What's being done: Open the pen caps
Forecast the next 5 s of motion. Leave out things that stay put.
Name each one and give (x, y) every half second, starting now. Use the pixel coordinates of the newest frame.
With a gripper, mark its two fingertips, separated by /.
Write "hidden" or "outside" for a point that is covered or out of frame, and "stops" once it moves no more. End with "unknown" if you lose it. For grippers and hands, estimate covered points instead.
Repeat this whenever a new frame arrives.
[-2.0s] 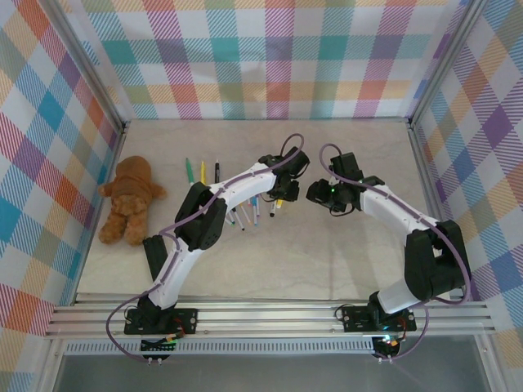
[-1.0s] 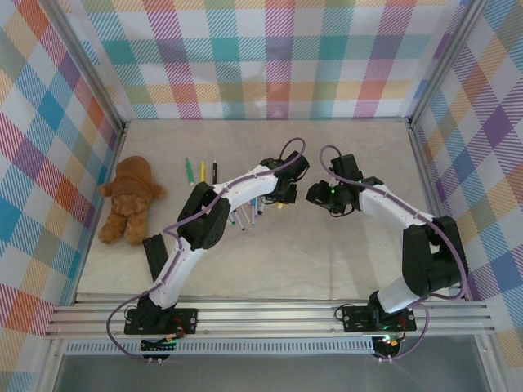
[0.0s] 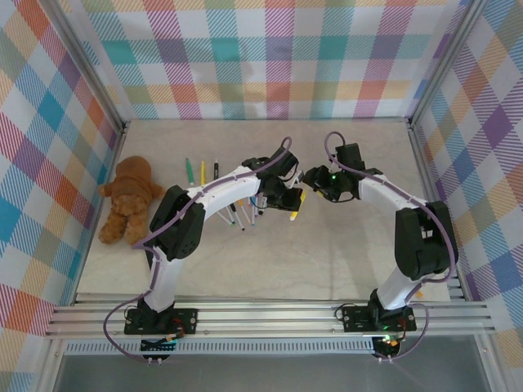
yellow highlighter: (298, 205) (299, 205) (300, 205) (300, 206) (297, 211) (282, 203) (249, 170) (237, 167) (220, 172) (214, 173) (212, 173)
clear pen cap: (306, 189) (307, 189) (307, 189) hidden hidden hidden hidden hidden (348, 184) hidden hidden
robot's left gripper: (297, 210)/(297, 210) (298, 210)/(299, 210) (298, 210)/(298, 210) (297, 211)/(302, 211) (300, 213)/(301, 213) (287, 221)/(288, 222) (251, 177)/(253, 177) (237, 174)/(239, 174) (216, 175)/(223, 175) (220, 139)/(233, 136) (233, 132)/(242, 124)
robot's right gripper: (304, 182)/(314, 189) (302, 184)/(311, 192) (303, 189)/(304, 189) (303, 188)/(304, 189) (304, 189)/(305, 191) (337, 163)/(338, 164) (339, 182)/(341, 183) (339, 181)/(346, 185) (323, 151)/(330, 156) (316, 170)/(322, 175) (312, 172)/(317, 177)

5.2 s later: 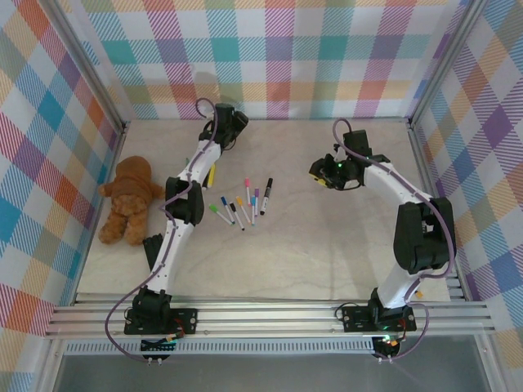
robot's left gripper: (234, 129)/(242, 120) (239, 123)/(245, 112) (249, 123)/(255, 113) (273, 132)/(278, 124) (298, 156)/(307, 149) (248, 124)/(258, 116) (247, 138)/(259, 132) (247, 138)/(259, 131) (247, 137)/(259, 131) (246, 138)/(258, 132) (237, 140)/(251, 134)
robot's right gripper: (311, 173)/(316, 178) (309, 176)/(314, 181) (308, 180)/(313, 184) (308, 181)/(313, 185) (310, 181)/(315, 185) (287, 213)/(295, 217) (311, 239)/(319, 242) (311, 239)/(319, 241) (309, 235)/(317, 237) (309, 234)/(317, 237) (306, 222)/(316, 225)

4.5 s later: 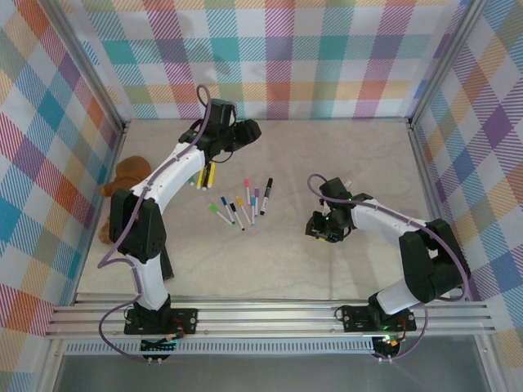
black and white marker: (266, 197) (266, 197) (266, 197) (266, 197) (266, 197) (266, 197) (267, 197) (268, 197) (268, 197) (276, 197) (287, 197)
robot's left gripper: (246, 138)/(258, 132) (238, 140)/(252, 134) (219, 164)/(235, 160) (224, 171)/(240, 168) (244, 185)/(260, 183) (259, 190)/(273, 190) (261, 196)/(273, 196) (264, 198)/(273, 198) (264, 198)/(270, 199) (269, 198)/(271, 198) (294, 197)/(296, 197)
robot's right gripper: (309, 234)/(317, 237) (306, 223)/(316, 226) (298, 195)/(309, 197) (296, 188)/(308, 190) (292, 194)/(303, 196) (303, 200)/(314, 203) (302, 201)/(313, 204) (303, 201)/(313, 205) (305, 201)/(315, 205) (305, 197)/(315, 201) (307, 184)/(316, 190)

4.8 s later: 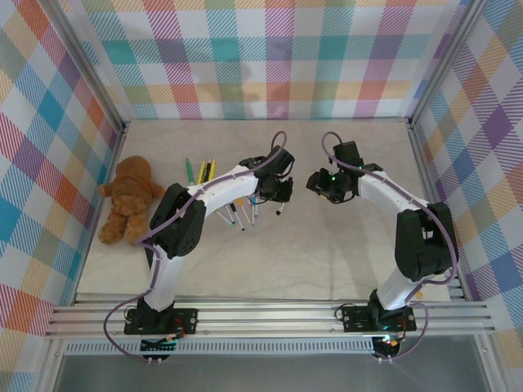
black and white marker: (285, 197) (291, 198) (296, 199) (302, 200) (325, 180) (320, 184) (305, 194) (301, 201) (299, 203) (300, 203) (281, 225)
robot's left gripper: (284, 197)/(286, 198) (299, 199)/(301, 200) (299, 201)/(300, 201) (301, 201)/(303, 201) (294, 222)/(295, 222) (295, 205)/(305, 207) (293, 205)/(303, 208) (299, 210)/(301, 210) (297, 213)/(299, 214) (297, 216)/(300, 216) (277, 231)/(280, 232)
robot's right gripper: (308, 188)/(318, 193) (303, 182)/(311, 188) (304, 186)/(305, 187) (311, 187)/(312, 187) (343, 167)/(343, 168) (327, 173)/(328, 174) (312, 179)/(313, 180) (308, 183)/(309, 184) (304, 184)/(309, 189) (307, 185)/(308, 186) (332, 166)/(333, 167)

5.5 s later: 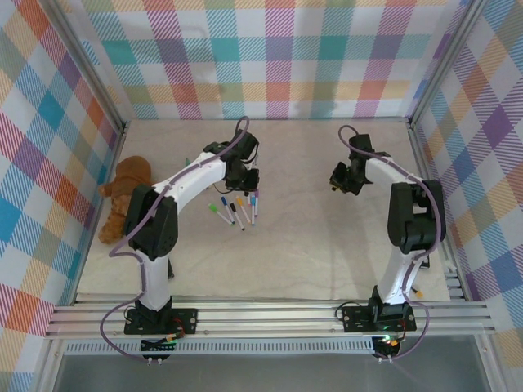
black and white marker: (251, 178) (231, 167) (225, 171) (219, 172) stops
robot's left gripper: (250, 188)/(252, 188) (230, 176)/(233, 176) (223, 181)/(226, 181) (216, 179)/(222, 180) (216, 179)/(222, 180) (251, 195)/(261, 195) (257, 205)/(265, 206) stops
robot's right gripper: (334, 185)/(336, 186) (338, 188)/(340, 190) (335, 192)/(341, 195) (328, 192)/(336, 195) (316, 191)/(325, 194) (310, 205)/(319, 208) (310, 206)/(319, 209) (309, 207)/(317, 210) (308, 208)/(317, 211) stops

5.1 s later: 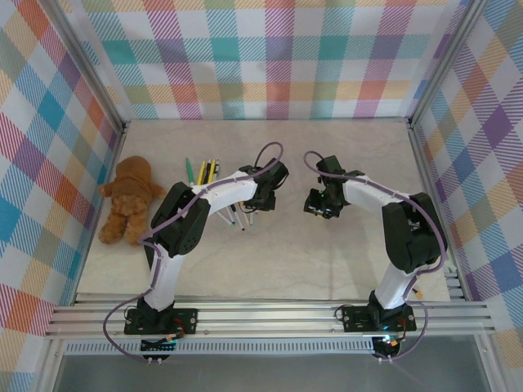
white pen with purple cap: (256, 202) (254, 202) (254, 202) (253, 202) (253, 202) (253, 202) (253, 202) (253, 202) (260, 202) (278, 213) (282, 215)
robot's left gripper: (256, 204)/(262, 205) (253, 205)/(259, 206) (257, 198)/(263, 199) (252, 202)/(258, 203) (250, 199)/(256, 200) (249, 201)/(254, 202) (248, 202)/(255, 203) (249, 203)/(255, 204) (255, 204)/(256, 204) (278, 217)/(278, 217) (282, 220)/(282, 220)
robot's right gripper: (308, 211)/(315, 214) (307, 209)/(315, 212) (306, 206)/(314, 208) (306, 205)/(314, 208) (306, 206)/(313, 208) (305, 208)/(312, 211) (305, 209)/(312, 212) (304, 210)/(311, 212) (302, 209)/(310, 212) (291, 198)/(297, 202) (287, 200)/(294, 205)

